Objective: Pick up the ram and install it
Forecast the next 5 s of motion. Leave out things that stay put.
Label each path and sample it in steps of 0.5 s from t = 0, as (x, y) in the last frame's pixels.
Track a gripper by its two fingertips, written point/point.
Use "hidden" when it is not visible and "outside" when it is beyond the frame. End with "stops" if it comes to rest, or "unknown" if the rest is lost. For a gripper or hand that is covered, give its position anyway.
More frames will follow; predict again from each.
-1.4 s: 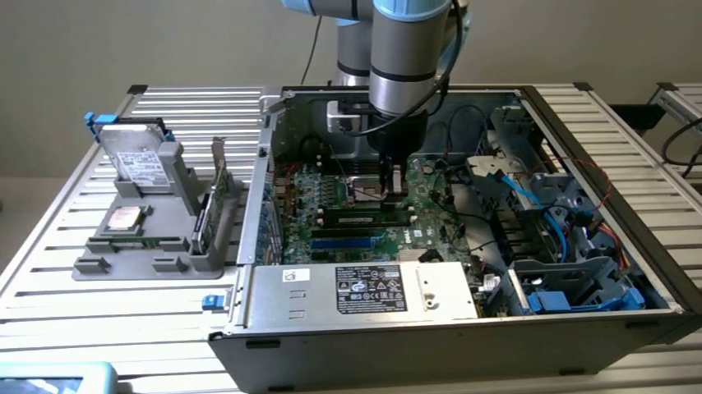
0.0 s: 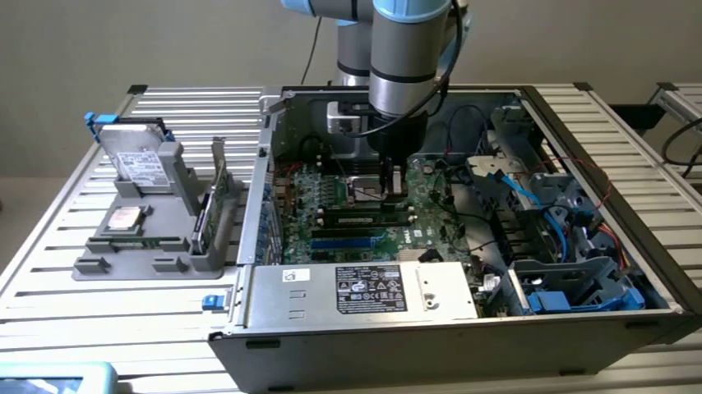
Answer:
gripper: (386, 211)/(386, 212) (382, 208)/(382, 209) (371, 209)/(371, 209) (360, 209)/(360, 209) stops

